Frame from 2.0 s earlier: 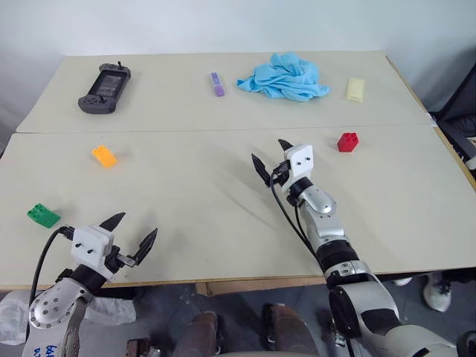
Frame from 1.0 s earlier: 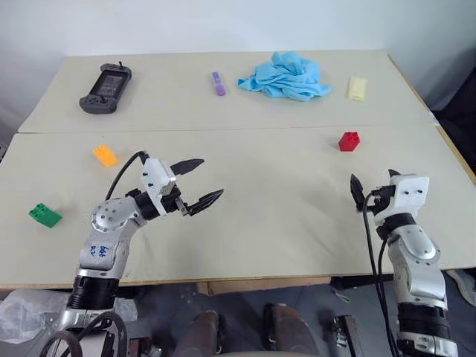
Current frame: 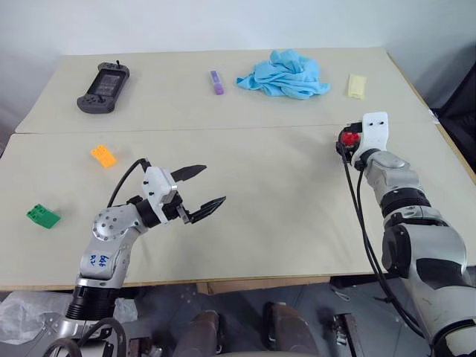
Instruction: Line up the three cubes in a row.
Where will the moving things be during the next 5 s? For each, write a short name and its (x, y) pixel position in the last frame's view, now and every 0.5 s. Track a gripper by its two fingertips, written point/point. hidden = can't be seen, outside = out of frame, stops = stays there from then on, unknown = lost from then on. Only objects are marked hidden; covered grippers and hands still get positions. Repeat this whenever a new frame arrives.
red toy block: (349, 139) (291, 134) (277, 177) (272, 197) (271, 202) (270, 205) (275, 206) (272, 205) (275, 206) (276, 206) (279, 207)
green toy block: (43, 216) (42, 217) (49, 212) (50, 211) (46, 214) (44, 215) (52, 209) (48, 211) (52, 208) (62, 165) (192, 181)
yellow-orange toy block: (103, 156) (103, 156) (109, 154) (110, 154) (107, 155) (106, 155) (114, 152) (109, 154) (112, 152) (114, 151) (118, 150)
left gripper: (207, 166)/(226, 196) (195, 172)/(214, 201) (192, 176)/(212, 205) (173, 179)/(196, 206) (130, 187)/(161, 207) (63, 228)/(103, 234) (0, 271)/(32, 268) (31, 208)/(63, 198) (39, 208)/(56, 196) (45, 164)/(66, 160) (191, 171)/(197, 185)
right gripper: (340, 141)/(358, 137) (285, 142)/(296, 131) (274, 186)/(282, 172) (269, 207)/(273, 187) (264, 213)/(264, 184) (251, 210)/(251, 170) (248, 213)/(248, 172) (246, 214)/(245, 173) (243, 209)/(244, 167) (252, 208)/(255, 167) (307, 214)/(317, 176)

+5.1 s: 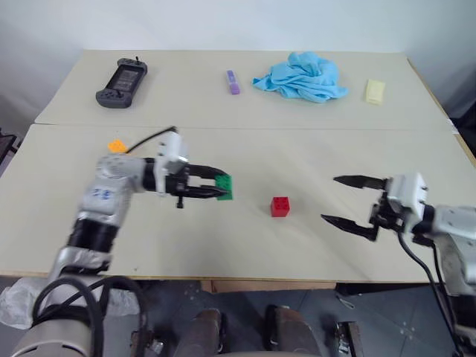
green toy block: (224, 187) (238, 208) (241, 200) (236, 202) stops
yellow-orange toy block: (119, 150) (121, 149) (122, 149) (119, 150) (117, 150) (115, 151) (118, 149) (116, 150) (121, 148) (149, 161) (183, 177)
left gripper: (228, 175)/(229, 193) (243, 198)/(242, 214) (246, 190)/(246, 205) (226, 191)/(229, 205) (148, 187)/(166, 201) (69, 184)/(103, 196) (73, 182)/(109, 183) (95, 157)/(128, 151) (106, 151)/(136, 144) (139, 161)/(158, 162) (177, 172)/(184, 186)
right gripper: (321, 216)/(332, 178) (337, 231)/(356, 195) (330, 242)/(347, 205) (326, 236)/(343, 199) (302, 223)/(316, 185) (279, 210)/(289, 171) (268, 205)/(279, 166) (262, 199)/(273, 161) (260, 200)/(271, 161) (273, 207)/(285, 169) (289, 212)/(302, 173)

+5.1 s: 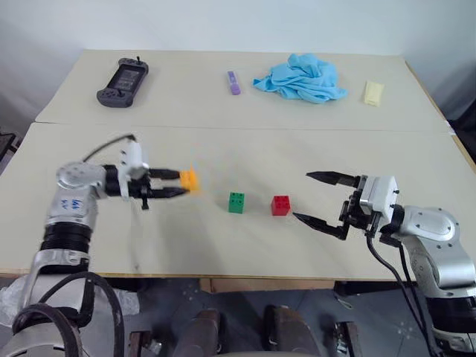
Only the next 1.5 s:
yellow-orange toy block: (190, 181) (196, 195) (192, 197) (189, 198)
left gripper: (185, 175)/(190, 190) (183, 180)/(187, 201) (169, 174)/(173, 201) (154, 170)/(158, 204)
right gripper: (292, 213)/(306, 174) (296, 218)/(309, 180) (301, 218)/(312, 180) (308, 213)/(318, 174)

